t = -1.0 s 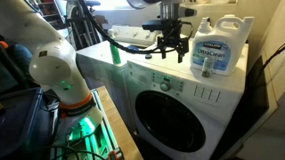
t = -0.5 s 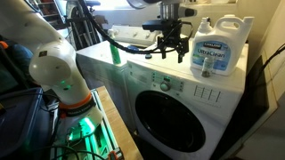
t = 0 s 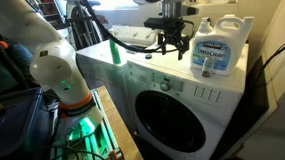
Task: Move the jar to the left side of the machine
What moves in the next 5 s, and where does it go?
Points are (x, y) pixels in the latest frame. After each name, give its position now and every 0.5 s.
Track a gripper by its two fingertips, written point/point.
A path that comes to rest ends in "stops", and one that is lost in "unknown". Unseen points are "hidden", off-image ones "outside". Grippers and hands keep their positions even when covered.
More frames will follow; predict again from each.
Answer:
small clear glass jar: (208, 67) (208, 67) (208, 67) (208, 67) (208, 67) (207, 67) (207, 63) (207, 59) (190, 48) (166, 35) (157, 31)
gripper: (179, 60)/(165, 56) (206, 47)/(188, 46) (217, 49)/(198, 49) (217, 52)/(198, 52) (219, 61)/(200, 59) (216, 65)/(200, 64) (212, 66)/(202, 65) (214, 62)/(203, 61) (196, 49)/(185, 49) (171, 35)/(162, 36) (159, 30)/(151, 31)

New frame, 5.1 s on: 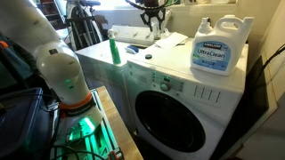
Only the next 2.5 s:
small clear glass jar: (156, 31) (155, 29) (158, 26) (164, 29) (171, 34) (175, 38)
gripper: (160, 30)/(152, 32) (158, 29)/(151, 30) (164, 25)/(158, 27) (167, 28)/(161, 29) (173, 35)/(169, 35) (179, 39)/(175, 39)

